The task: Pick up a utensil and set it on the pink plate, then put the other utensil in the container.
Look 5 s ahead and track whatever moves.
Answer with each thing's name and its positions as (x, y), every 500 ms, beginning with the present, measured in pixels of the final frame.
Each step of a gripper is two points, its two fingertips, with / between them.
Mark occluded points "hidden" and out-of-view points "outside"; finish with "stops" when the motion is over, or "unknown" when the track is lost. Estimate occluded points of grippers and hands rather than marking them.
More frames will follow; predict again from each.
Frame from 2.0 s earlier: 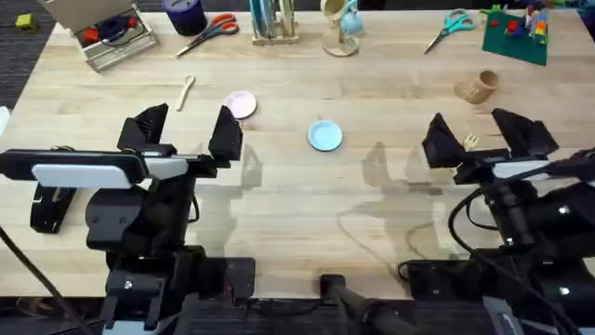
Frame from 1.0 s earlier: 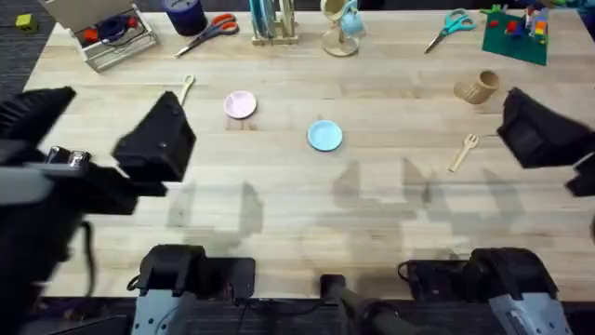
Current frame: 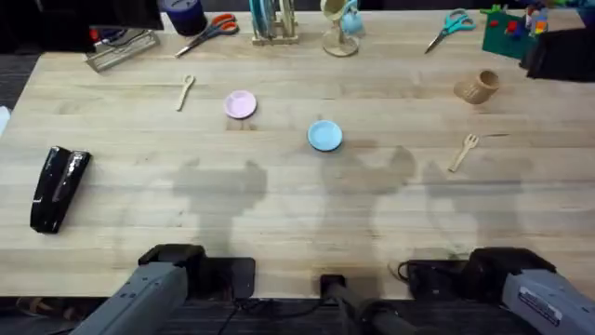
wooden spoon: (185, 93) (185, 93) (185, 93) (185, 93) (185, 93) (185, 93) (185, 93) (186, 93) (181, 88) (179, 78) (191, 53)
robot's left gripper: (33, 6)/(137, 8) (77, 27)/(160, 43) (137, 48)/(183, 52) (160, 64)/(197, 67) (167, 74)/(202, 77) (165, 77)/(200, 80) (168, 85)/(203, 88) (181, 89)/(191, 90) (186, 93)/(187, 93) (172, 69)/(172, 69) (199, 47)/(199, 47)

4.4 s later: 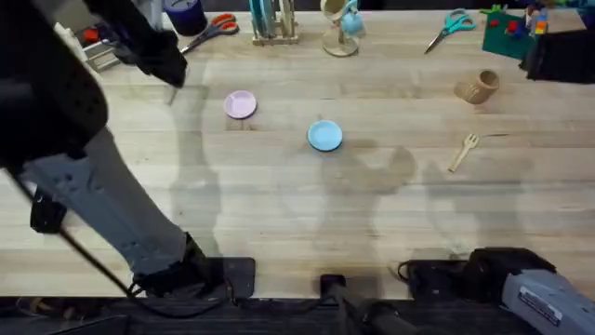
wooden spoon: (178, 85) (183, 53) (223, 55) (235, 73) (240, 95) (241, 101) stops
robot's left gripper: (178, 81)/(178, 81) (183, 48)/(183, 48) (231, 47)/(231, 47) (236, 65)/(236, 65) (241, 94)/(241, 94) (242, 99)/(242, 99) (238, 102)/(247, 104) (232, 88)/(246, 91) (216, 67)/(254, 74) (180, 9)/(236, 24) outside/(211, 3)
robot's right gripper: (531, 56)/outside (531, 56)/outside (531, 56)/outside (531, 56)/outside (531, 56)/outside (531, 56)/outside (531, 56)/outside (531, 56)/outside (531, 56)/outside (531, 56)/outside (527, 70)/outside

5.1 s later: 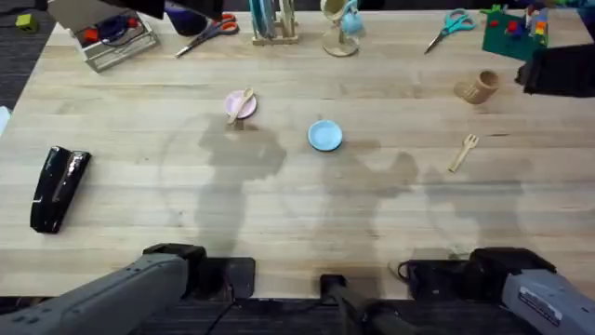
robot's left gripper: outside/(210, 2) outside/(246, 19) stops
robot's right gripper: (526, 71)/outside (527, 75)/outside (570, 101)/outside (512, 98)/(572, 138) (466, 115)/(510, 148) (461, 124)/(503, 153) (441, 140)/(478, 167) (441, 136)/(475, 163) (444, 133)/(477, 160) (446, 134)/(476, 159) (457, 137)/(473, 150)

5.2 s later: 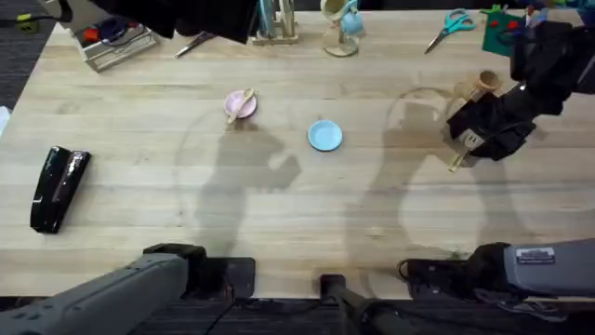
wooden fork: (464, 153) (461, 149) (462, 153) (491, 124) (520, 95) (527, 66) (550, 49) (568, 39) (565, 35) (552, 39) (531, 37)
robot's right gripper: (457, 138)/(472, 150) (466, 145)/(467, 145) (468, 150)/(468, 150) (500, 124)/(500, 124) (539, 83)/(539, 83) (530, 48)/(530, 48) (557, 32)/(557, 32) (581, 21)/(581, 21) (583, 27)/(584, 27) (560, 32)/(561, 32) (534, 34)/(534, 33)

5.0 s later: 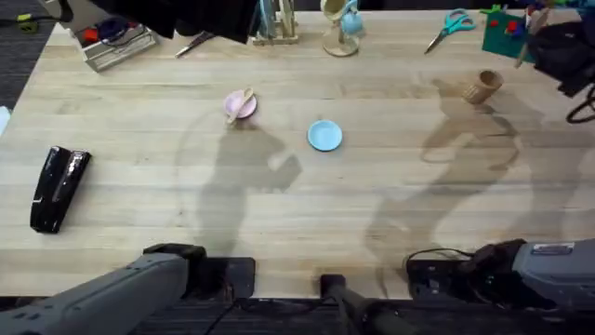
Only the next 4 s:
wooden fork: (531, 37) (512, 47) (493, 56) (490, 59) (488, 62) (485, 66) (484, 70) stops
robot's right gripper: (534, 34)/(534, 33) (508, 37)/(508, 37) (495, 50)/(496, 50) (493, 53)/(493, 53) (491, 54)/(491, 54) (487, 59)/(494, 52) (487, 53)/(507, 36) (497, 31)/(535, 8) (501, 15)/(542, 1)

